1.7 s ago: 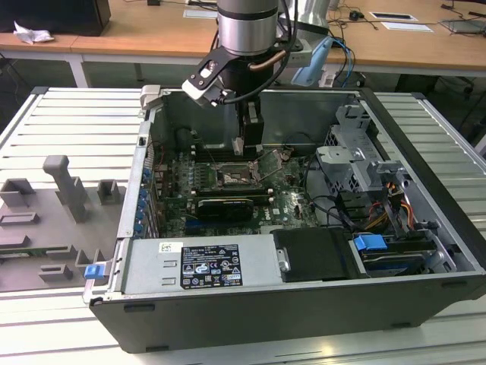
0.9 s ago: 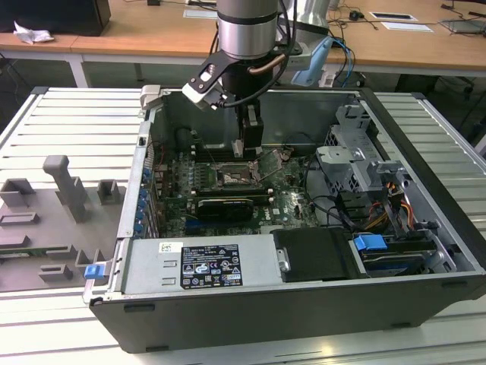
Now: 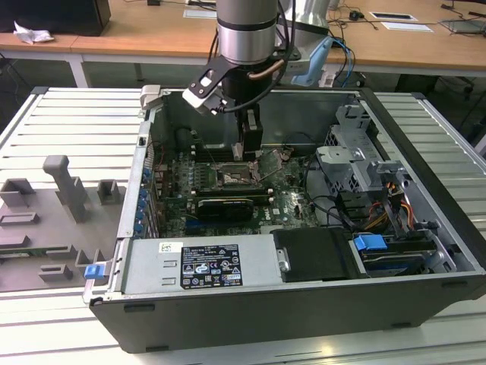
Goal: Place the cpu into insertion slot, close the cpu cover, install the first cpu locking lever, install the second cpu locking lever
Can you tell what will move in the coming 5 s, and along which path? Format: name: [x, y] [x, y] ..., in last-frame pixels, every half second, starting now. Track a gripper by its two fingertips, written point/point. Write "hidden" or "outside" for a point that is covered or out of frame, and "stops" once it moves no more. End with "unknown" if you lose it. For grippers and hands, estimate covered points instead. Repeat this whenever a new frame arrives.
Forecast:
silver square CPU: [247, 153] [247, 154] [246, 156] [246, 159] [245, 160] [245, 162] [244, 163] stops
gripper: [248, 163]/[245, 147] [248, 164]/[245, 148] [248, 167]/[244, 151] [248, 170]/[244, 154] [247, 173]/[244, 157] [245, 176]/[242, 160] [244, 178]/[241, 162] stops

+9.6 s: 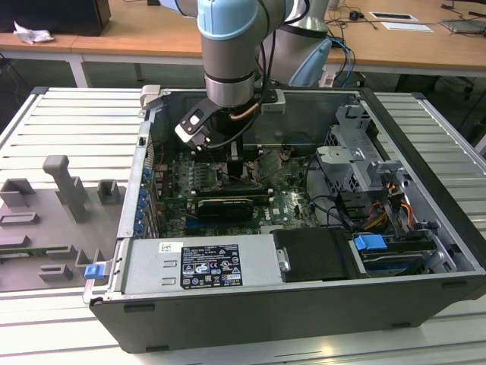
gripper: [235, 183]/[233, 168] [235, 185]/[234, 169] [236, 186]/[234, 170] [236, 187]/[234, 169] [236, 185]/[235, 165] [236, 181]/[235, 170] [235, 175]/[235, 175] stops

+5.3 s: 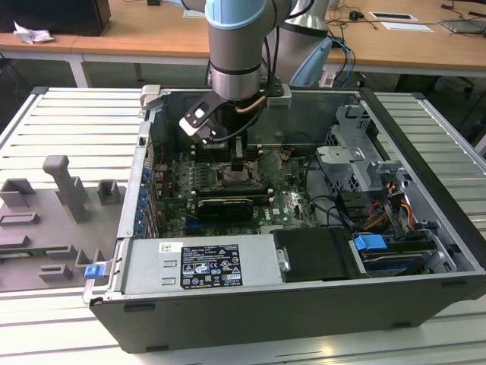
gripper: [237, 172]/[237, 172] [238, 172]/[238, 171] [240, 172]/[240, 171] [241, 169]/[241, 169] [241, 165]/[241, 165] [242, 163]/[241, 163] [247, 163]/[247, 163] [248, 161]/[248, 161] [248, 157]/[248, 157] [249, 153]/[249, 153] [250, 152]/[250, 152]

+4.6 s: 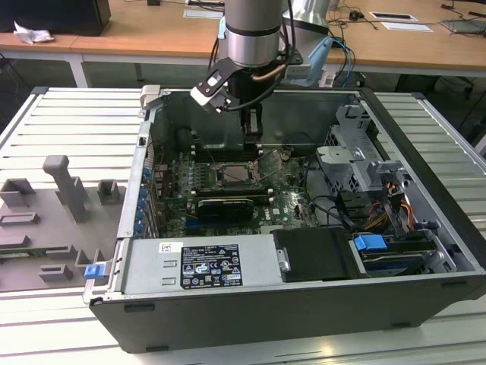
gripper: [249, 152]/[249, 152] [251, 152]/[251, 152] [256, 152]/[256, 152] [261, 152]/[261, 151] [264, 152]/[264, 151] [266, 151]/[266, 151] [268, 151]/[268, 151] [270, 151]/[270, 151] [271, 152]/[271, 151] stops

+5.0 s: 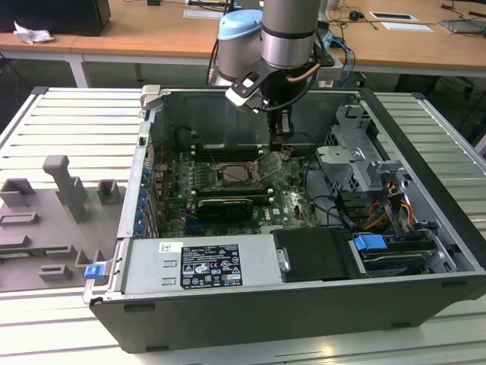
gripper: [274, 153]/[274, 153] [276, 154]/[276, 153] [277, 154]/[277, 154] [277, 155]/[277, 155] [278, 155]/[278, 155] [278, 155]/[278, 155] [280, 156]/[280, 156] [282, 156]/[281, 156] [283, 157]/[283, 157] stops

